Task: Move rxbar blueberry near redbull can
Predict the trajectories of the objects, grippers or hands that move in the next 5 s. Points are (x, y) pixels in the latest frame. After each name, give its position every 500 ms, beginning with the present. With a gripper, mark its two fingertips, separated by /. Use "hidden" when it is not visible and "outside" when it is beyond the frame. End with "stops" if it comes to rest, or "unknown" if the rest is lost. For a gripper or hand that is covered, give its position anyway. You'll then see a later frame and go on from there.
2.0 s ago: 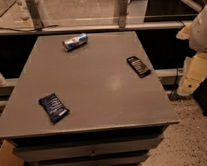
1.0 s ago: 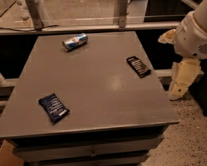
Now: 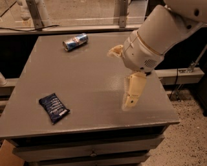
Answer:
dark blue blueberry RXBAR: (54, 108) (54, 108) (54, 108) (54, 108) (54, 108) (54, 108) (54, 108) (54, 108) (54, 108) (52, 106) (54, 102)
robot gripper: (108, 54)/(125, 109) (104, 54)/(119, 108) (93, 55)/(101, 106) (77, 60)/(78, 107) (63, 68)/(61, 115) (62, 73)/(59, 121) (60, 79)/(57, 127) (59, 84)/(56, 131) (55, 91)/(52, 129) (54, 97)/(52, 118) (57, 96)/(55, 107)

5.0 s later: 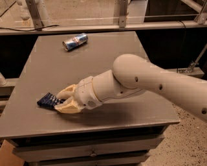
dark blue blueberry RXBAR: (54, 102) (59, 101) (70, 95) (82, 86) (84, 82) (92, 64) (95, 51) (94, 47) (95, 46) (92, 47) (88, 47)
robot gripper: (57, 96)/(55, 107) (60, 97)/(59, 105) (68, 91)/(66, 97) (78, 81)/(78, 85) (81, 77)/(81, 81) (90, 58)/(89, 62) (94, 44)/(93, 48) (93, 41)/(93, 45) (94, 40)/(93, 43) (91, 40)/(91, 44) (87, 41)/(86, 45)

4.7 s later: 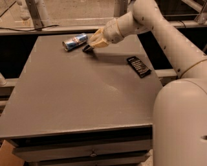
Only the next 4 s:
dark blue blueberry RXBAR: (91, 47) (87, 47) (87, 47) (88, 48) (88, 50) (89, 51) stops
robot gripper: (90, 40)/(89, 45) (86, 42)/(85, 45) (85, 42)/(84, 46) (86, 43)/(86, 47) (87, 40)/(87, 56) (89, 34)/(90, 64) (94, 30)/(93, 64) (110, 14)/(102, 50) (125, 0)/(116, 33)

